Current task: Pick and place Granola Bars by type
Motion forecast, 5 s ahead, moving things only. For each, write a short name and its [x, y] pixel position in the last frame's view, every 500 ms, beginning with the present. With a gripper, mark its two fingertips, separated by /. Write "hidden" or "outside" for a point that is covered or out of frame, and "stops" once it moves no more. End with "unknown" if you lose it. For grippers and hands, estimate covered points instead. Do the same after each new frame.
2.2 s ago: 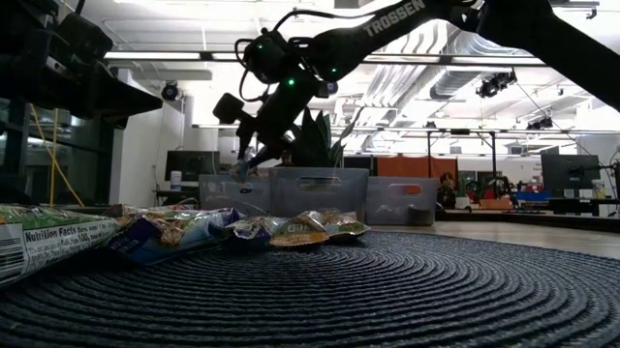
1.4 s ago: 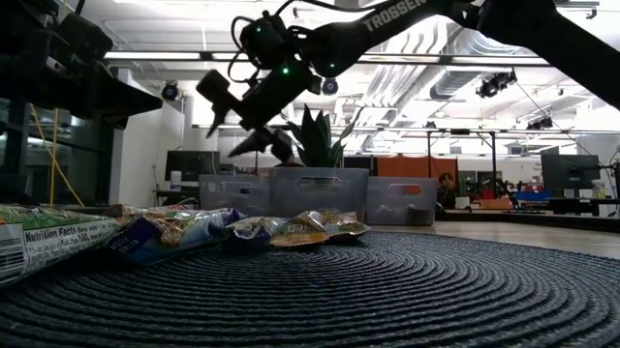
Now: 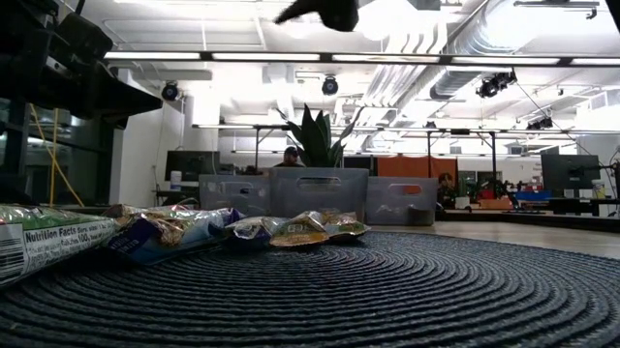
green and gold granola bar: [342, 225] [342, 225] [342, 225] [342, 225] [342, 225] [342, 225] [342, 225] [339, 225] [334, 225] [340, 225] [338, 209]
yellow-ended granola bar: [300, 230] [300, 230] [300, 230] [300, 230] [300, 230] [300, 230] [300, 230] [297, 230] [289, 231] stops
purple and silver granola bar: [256, 231] [256, 231] [256, 231] [256, 231] [256, 231] [256, 231] [256, 231] [252, 231] [242, 232] [240, 232] [236, 232]
blue granola bar: [172, 235] [172, 235] [172, 235] [172, 235] [172, 235] [172, 235] [172, 235] [168, 235] [154, 237] [152, 237] [146, 237]
green granola bar with nutrition label: [50, 242] [50, 242] [50, 242] [50, 242] [50, 242] [50, 242] [50, 242] [46, 242] [37, 241] [35, 241] [31, 241]
right gripper: [260, 0]/[274, 23] [300, 12]/[329, 39] [333, 66]/[376, 93] [342, 152]/[391, 174] [331, 191]/[373, 209] [325, 200]/[363, 216] [318, 207]/[357, 221] [315, 216]/[352, 227] [308, 217]/[343, 227] [317, 230]/[340, 227] [313, 215]/[336, 214]

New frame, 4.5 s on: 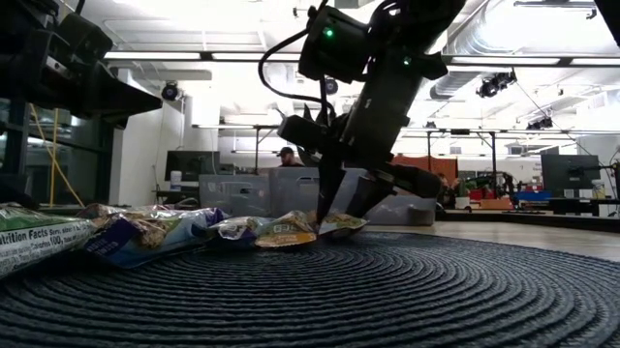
green and gold granola bar: [340, 225] [338, 209] [337, 194] [308, 102] [283, 20] hidden hidden hidden [229, 27] [230, 90] [236, 128]
blue granola bar: [152, 237] [146, 237] [140, 238] stops
right gripper: [317, 230]/[340, 227] [313, 215]/[336, 214] [310, 200]/[332, 200] [287, 101]/[307, 112] [259, 15]/[274, 31] outside outside outside [229, 16]/[236, 21] [229, 71]/[237, 80] [232, 110]/[242, 118]

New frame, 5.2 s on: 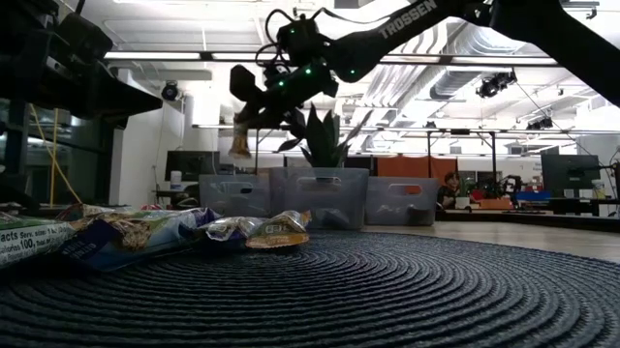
green and gold granola bar: [240, 136] [241, 138] [241, 148] [237, 174] [234, 199] [232, 209] stops
right gripper: [236, 119]/[246, 126] [236, 120]/[247, 126] [236, 114]/[247, 120] [234, 98]/[246, 104] [233, 82]/[245, 89] [237, 39]/[248, 48] [241, 3]/[253, 15] outside outside outside [277, 90]/[311, 111]

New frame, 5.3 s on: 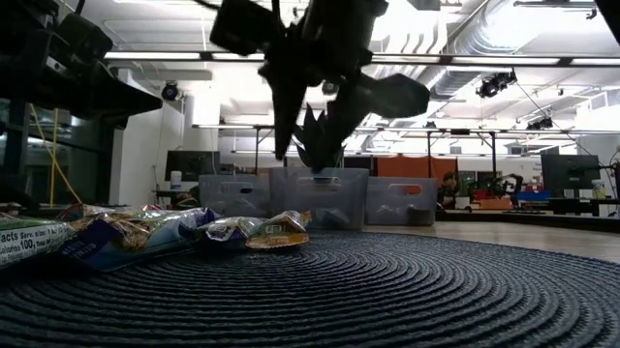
yellow-ended granola bar: [281, 231] [281, 231] [281, 231] [281, 231] [284, 232] [288, 232] [294, 233] [284, 202] [200, 123] [139, 63] [162, 22]
blue granola bar: [139, 238] [139, 238] [139, 238] [139, 238] [139, 238] [136, 238] [131, 239] [125, 239] stops
right gripper: [279, 160]/[316, 174] [274, 181]/[318, 193] [268, 201]/[319, 213] [264, 222]/[318, 233] [266, 230]/[318, 240] [272, 232]/[318, 240] [285, 230]/[314, 234] [274, 197]/[298, 201] [199, 114]/[218, 128] [144, 55]/[157, 74] [162, 18]/[173, 26]

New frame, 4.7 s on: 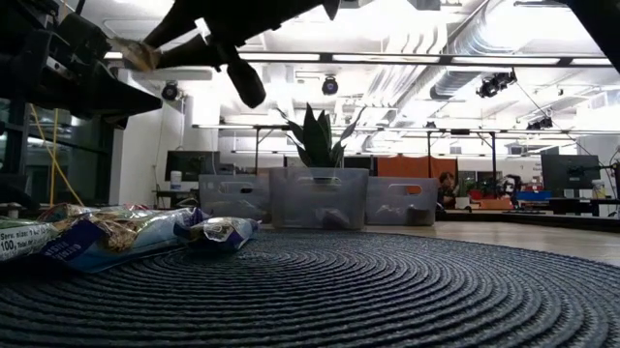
yellow-ended granola bar: [134, 54] [175, 5] [212, 27] [231, 45] [211, 83] [207, 113] [225, 143] [236, 164] [242, 173] [247, 183] [245, 201]
right gripper: [139, 47]/[150, 65] [174, 3]/[184, 6] [209, 14]/[220, 25] [233, 35]/[241, 43] [216, 74]/[223, 81] [213, 102]/[220, 108] [228, 131]/[236, 134] [237, 152]/[246, 155] [239, 160]/[249, 163] [240, 166]/[251, 171] [233, 161]/[248, 167]

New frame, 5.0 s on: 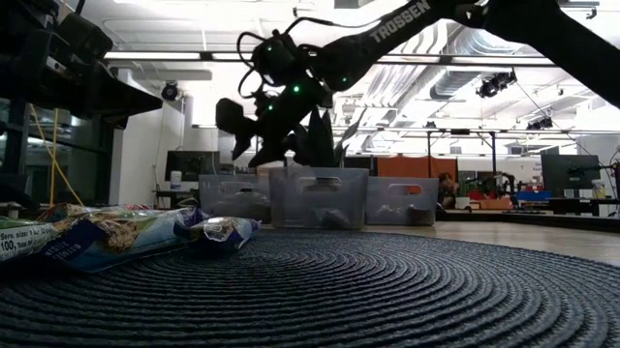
right gripper: [232, 160]/[248, 167] [213, 122]/[225, 136] [175, 70]/[183, 93] [152, 0]/[160, 4] outside outside outside outside outside outside outside

